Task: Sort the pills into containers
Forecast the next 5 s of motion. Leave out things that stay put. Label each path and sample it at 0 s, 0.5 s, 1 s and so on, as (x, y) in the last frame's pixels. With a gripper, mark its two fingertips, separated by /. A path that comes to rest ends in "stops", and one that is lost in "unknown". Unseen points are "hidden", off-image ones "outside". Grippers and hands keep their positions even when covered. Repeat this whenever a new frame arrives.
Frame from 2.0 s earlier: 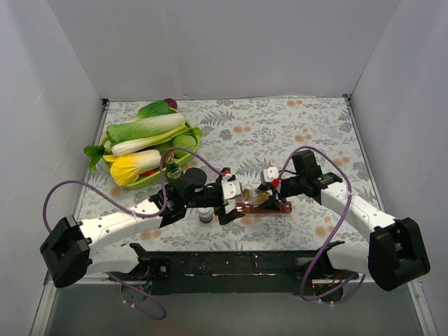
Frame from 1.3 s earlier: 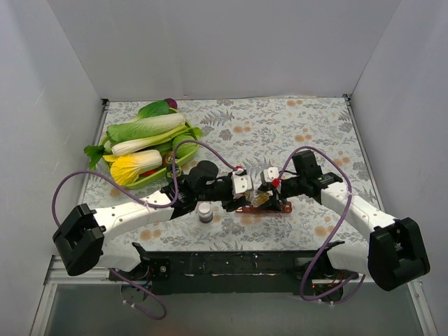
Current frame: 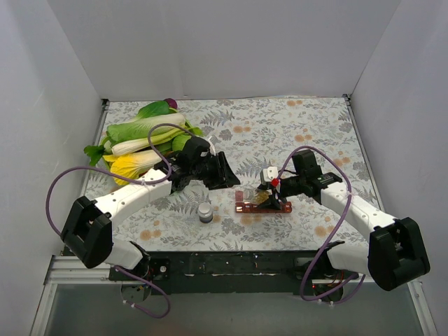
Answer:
clear pill jar: (257, 196) (261, 194) (264, 193) (266, 164) (269, 128) (269, 128) (265, 152) (265, 192) (263, 199) (257, 201) hidden
robot's left gripper: (231, 185)/(238, 182) (207, 189)/(216, 189) (202, 183)/(222, 184) (205, 162)/(228, 164) (203, 157)/(224, 161) (207, 159)/(228, 164) (213, 167)/(231, 173) (205, 162)/(224, 172) (203, 173)/(222, 182) (188, 168)/(210, 179) (180, 170)/(203, 182)
robot's right gripper: (256, 206)/(254, 192) (259, 203)/(258, 189) (260, 202)/(259, 188) (261, 175)/(263, 162) (262, 142)/(258, 131) (256, 116)/(261, 100) (259, 176)/(258, 158) (262, 204)/(261, 189) (264, 209)/(263, 195) (263, 212)/(262, 198) (262, 213)/(261, 199)

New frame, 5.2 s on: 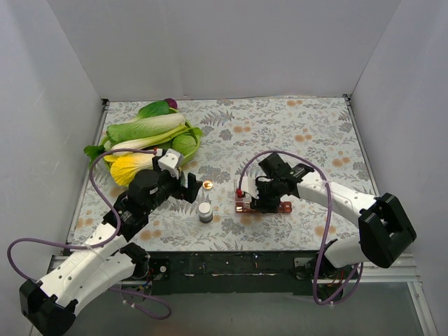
robot's left gripper: (179, 170)/(202, 181) (177, 171)/(200, 182) (177, 171)/(200, 182) (177, 171)/(200, 182) (176, 171)/(199, 181) (169, 168)/(194, 177) stops

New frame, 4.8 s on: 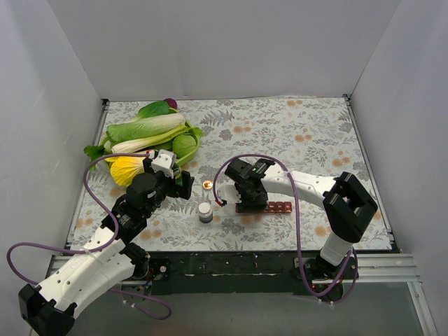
clear pill jar: hidden hidden hidden hidden hidden hidden (331, 52) (349, 48) (314, 102) (276, 165) (270, 167)
robot's left gripper: (168, 168)/(193, 176) (168, 168)/(193, 176) (168, 168)/(193, 176) (168, 168)/(193, 176) (168, 168)/(193, 176) (167, 167)/(192, 176) (165, 162)/(191, 168) (164, 160)/(190, 164) (165, 163)/(191, 168) (165, 168)/(190, 175) (167, 170)/(192, 177)
robot's right gripper: (261, 209)/(259, 195) (261, 208)/(259, 195) (261, 208)/(258, 195) (261, 208)/(258, 195) (260, 209)/(257, 195) (258, 202)/(257, 189) (285, 102)/(294, 87) (342, 48)/(342, 41) (302, 105)/(302, 93) (270, 191)/(266, 184) (268, 180)/(265, 179)

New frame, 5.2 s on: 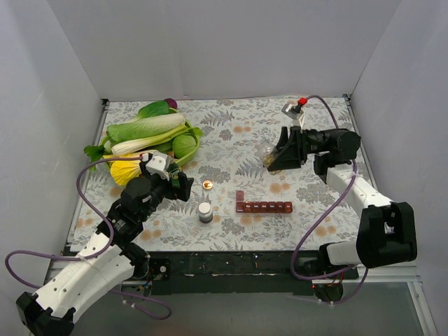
clear pill jar: (270, 157) (272, 123) (263, 130) (253, 161) (254, 169) (254, 178) (253, 187) (252, 194) (251, 200) (251, 202) hidden
robot's left gripper: (168, 169)/(193, 177) (168, 159)/(194, 167) (167, 159)/(193, 167) (167, 164)/(193, 172) (167, 165)/(192, 173) (168, 165)/(193, 173) (167, 169)/(192, 177) stops
robot's right gripper: (267, 167)/(263, 164) (266, 118)/(262, 104) (253, 148)/(251, 148) (250, 180)/(247, 176) (252, 165)/(250, 167) (250, 175)/(248, 173) (252, 199)/(250, 191) (256, 206)/(256, 198) (256, 211)/(257, 202) (257, 214)/(259, 204) (258, 215)/(260, 205)

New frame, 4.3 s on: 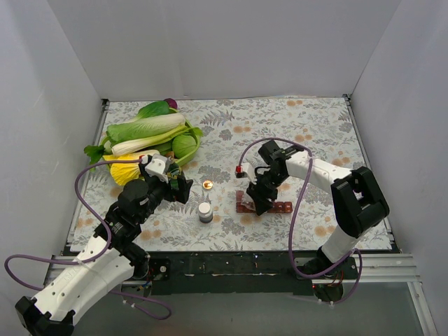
clear pill jar: (251, 202) hidden hidden hidden hidden hidden hidden hidden hidden (252, 169) (261, 158)
robot's left gripper: (167, 170)/(192, 179) (167, 170)/(192, 179) (167, 169)/(192, 179) (167, 170)/(191, 179) (166, 169)/(191, 179) (166, 169)/(191, 178) (166, 169)/(191, 178) (166, 169)/(191, 178) (166, 169)/(191, 178) (172, 167)/(196, 176) (201, 157)/(223, 159)
robot's right gripper: (257, 214)/(258, 204) (257, 215)/(259, 205) (259, 214)/(261, 203) (259, 213)/(261, 201) (260, 214)/(262, 202) (260, 213)/(261, 200) (260, 213)/(261, 200) (260, 213)/(260, 200) (258, 213)/(259, 200) (254, 196)/(256, 183) (255, 159)/(258, 145)

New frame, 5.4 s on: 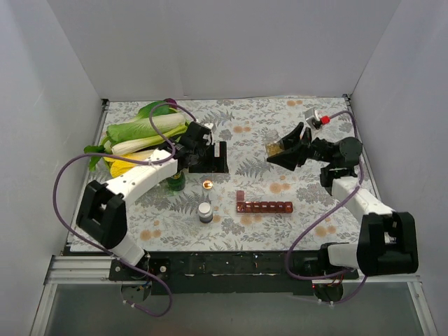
clear pill jar: (274, 144) (275, 148) (275, 151) (270, 157) (263, 164) (260, 165) (259, 166) (258, 168) (257, 172) (250, 183) (250, 176)
small gold jar lid: (207, 185) (207, 185) (207, 185) hidden hidden hidden hidden hidden hidden hidden (239, 168)
robot's left gripper: (206, 171)/(227, 170) (198, 182)/(216, 184) (201, 186)/(213, 187) (215, 176)/(224, 177) (242, 152)/(248, 149) (244, 157)/(250, 154) (245, 162)/(251, 158) (246, 163)/(253, 160) (247, 167)/(253, 166) (239, 168)/(250, 174) (227, 158)/(241, 164)
robot's right gripper: (267, 157)/(268, 145) (268, 162)/(270, 148) (268, 163)/(270, 148) (267, 169)/(268, 155) (258, 176)/(260, 162) (256, 175)/(259, 160) (255, 175)/(258, 161) (254, 176)/(258, 162) (253, 182)/(256, 169) (244, 192)/(243, 182) (245, 189)/(243, 176)

